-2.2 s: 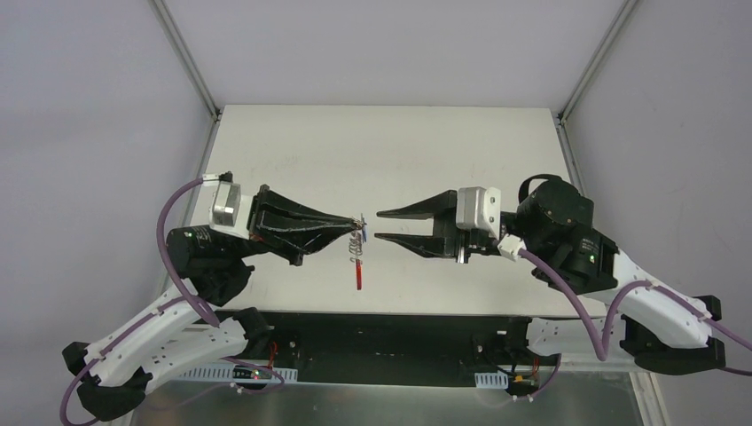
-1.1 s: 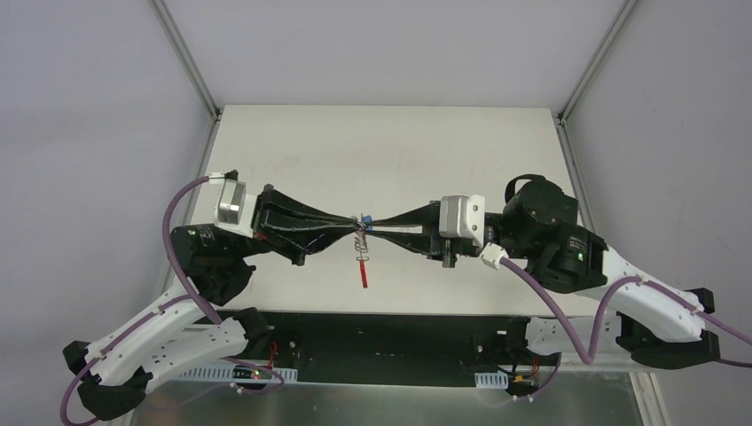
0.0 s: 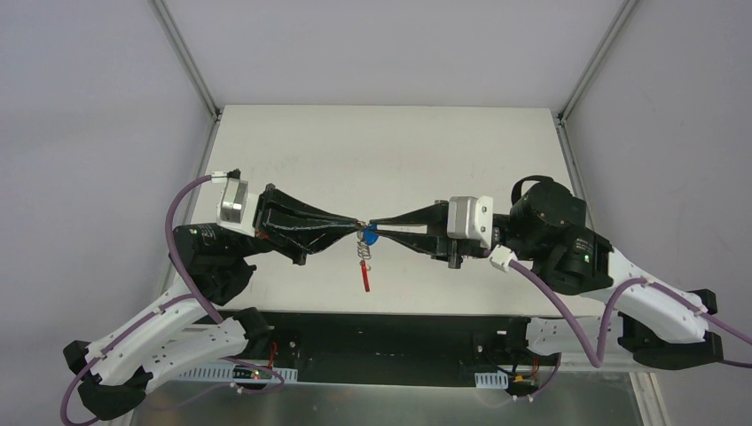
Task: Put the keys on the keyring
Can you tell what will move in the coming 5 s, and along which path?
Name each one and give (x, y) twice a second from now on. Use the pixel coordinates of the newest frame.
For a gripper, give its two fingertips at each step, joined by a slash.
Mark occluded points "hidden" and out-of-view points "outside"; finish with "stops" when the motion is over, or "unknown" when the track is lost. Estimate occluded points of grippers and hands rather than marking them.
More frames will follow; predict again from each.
metal keyring holder with red handle: (363, 255) (361, 255) (361, 254) (358, 257) (364, 254) (362, 255) (356, 258) (362, 257) (375, 261) (376, 280) (377, 300)
key with blue tag: (370, 233) (368, 227) (368, 232) (366, 236) (366, 236) (366, 236) (364, 238) (371, 240) (386, 249) (386, 267) (387, 286)
robot's left gripper: (359, 220)/(359, 221) (359, 220)/(359, 222) (360, 220)/(359, 222) (361, 220)/(360, 221) (360, 219)/(360, 221) (360, 219)/(360, 221) (359, 219)/(359, 221) (354, 232)/(353, 235) (347, 245)/(345, 261) (369, 252)/(363, 271) (376, 261)/(372, 275)
robot's right gripper: (369, 228)/(369, 222) (368, 224)/(368, 224) (372, 230)/(372, 229) (364, 236)/(365, 228) (375, 236)/(377, 219) (360, 231)/(362, 219) (361, 227)/(361, 225) (363, 231)/(363, 230) (390, 238)/(390, 237) (388, 265)/(388, 265) (384, 274)/(384, 274)

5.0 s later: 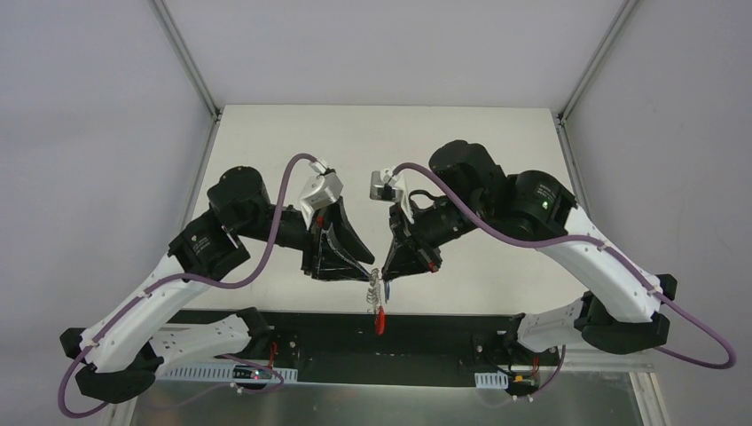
metal keyring holder with red handle: (377, 301) (373, 300) (371, 292) (377, 290) (370, 285) (364, 282) (379, 266) (371, 268) (361, 272) (367, 264) (355, 262)
key with blue tag: (387, 287) (382, 285) (382, 283) (382, 282) (379, 271) (375, 262) (378, 253) (367, 234) (369, 242) (366, 241) (363, 239)
robot's left gripper: (376, 261)/(372, 275) (378, 264)/(376, 275) (378, 265)/(378, 269) (378, 266)/(378, 267) (376, 258)/(375, 259) (364, 249)/(364, 251) (367, 236)/(367, 237) (365, 235)/(364, 237) (361, 233)/(361, 235) (361, 228)/(361, 230) (361, 222)/(361, 224)
robot's right gripper: (384, 274)/(384, 274) (378, 271)/(378, 271) (378, 270)/(378, 270) (378, 271)/(378, 270) (402, 260)/(404, 243) (387, 268)/(388, 247) (376, 255)/(377, 234) (373, 244)/(373, 241) (372, 244)/(372, 244) (363, 245)/(363, 245) (359, 244)/(359, 240)

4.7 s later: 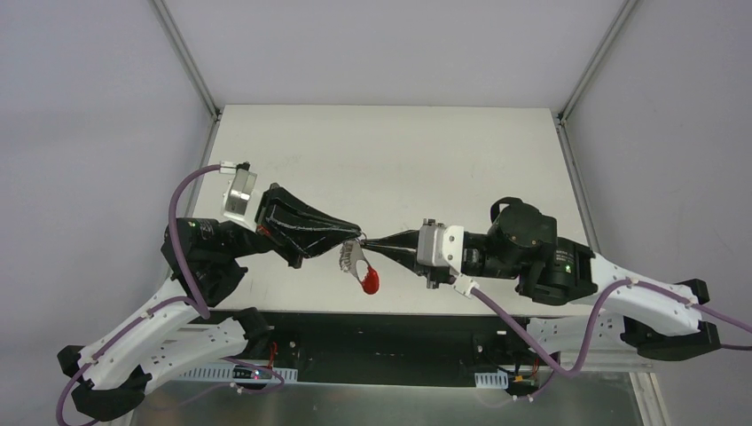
metal keyring holder with red handle: (358, 265) (351, 260) (355, 260) (350, 264) (346, 266) (350, 267) (353, 269) (365, 275) (375, 288) (378, 294) (379, 293)
key with blue tag: (364, 241) (362, 238) (364, 239) (360, 242) (354, 245) (353, 249) (354, 251) (366, 256) (382, 273) stops
robot's left gripper: (361, 224)/(361, 226) (361, 219)/(360, 221) (360, 219)/(360, 221) (357, 220)/(357, 222) (350, 225)/(350, 227) (346, 229)/(346, 231) (346, 230)/(346, 232) (347, 237)/(344, 252) (363, 246)/(358, 263) (380, 257)/(376, 270) (380, 265)/(377, 276)
robot's right gripper: (360, 243)/(360, 243) (361, 249)/(363, 236) (372, 229)/(375, 219) (367, 233)/(369, 225) (361, 243)/(363, 235) (349, 245)/(350, 238) (349, 241)/(349, 241) (360, 248)/(360, 248) (383, 265)/(383, 265) (387, 274)/(387, 273) (384, 266)/(384, 266)

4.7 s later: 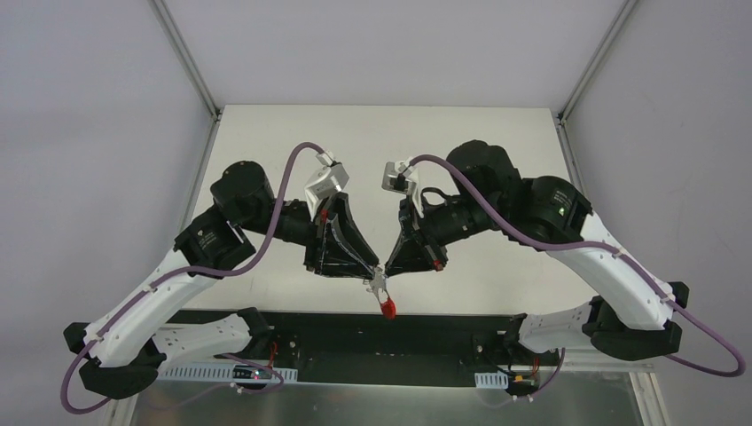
metal keyring holder with red handle: (381, 292) (378, 294) (379, 293) (377, 285) (368, 277) (358, 266) (350, 259) (351, 262) (351, 269) (348, 264) (346, 259)
key with blue tag: (384, 277) (382, 275) (382, 275) (378, 267) (373, 260) (365, 250) (354, 248) stops
robot's left gripper: (380, 263)/(376, 273) (379, 268)/(377, 275) (378, 271)/(378, 272) (372, 263)/(372, 265) (366, 249)/(366, 250) (359, 236)/(359, 238) (352, 233)/(352, 234) (348, 234)/(348, 236) stops
robot's right gripper: (386, 269)/(386, 269) (382, 266)/(382, 266) (382, 270)/(382, 270) (403, 265)/(403, 251) (380, 267)/(381, 251) (364, 258)/(366, 241) (356, 248)/(360, 233) (355, 235)/(358, 228) (353, 238)/(353, 237) stops

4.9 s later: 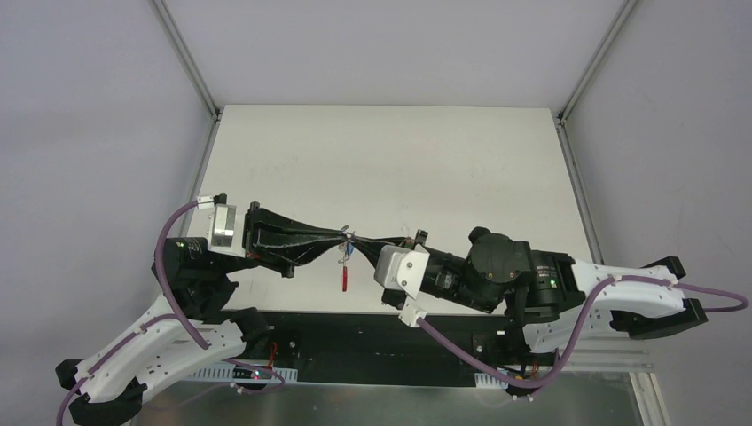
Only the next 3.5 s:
metal keyring holder with red handle: (345, 259) (350, 258) (370, 232) (389, 230) (381, 224) (357, 228) stops
key with blue tag: (349, 245) (355, 248) (372, 220) hidden hidden (376, 227) (381, 224) (384, 223)
robot's left gripper: (346, 231)/(346, 232) (347, 224)/(347, 226) (366, 203)/(367, 204) (390, 203)/(391, 204) (379, 206)/(380, 206) (376, 217)/(376, 217) (382, 215)/(392, 215) (374, 189)/(401, 194)
robot's right gripper: (352, 239)/(352, 239) (365, 246)/(371, 228) (399, 237)/(416, 210) (422, 221)/(447, 204) (426, 238)/(452, 231) (423, 245)/(448, 239) (421, 242)/(457, 237) (424, 231)/(461, 228)

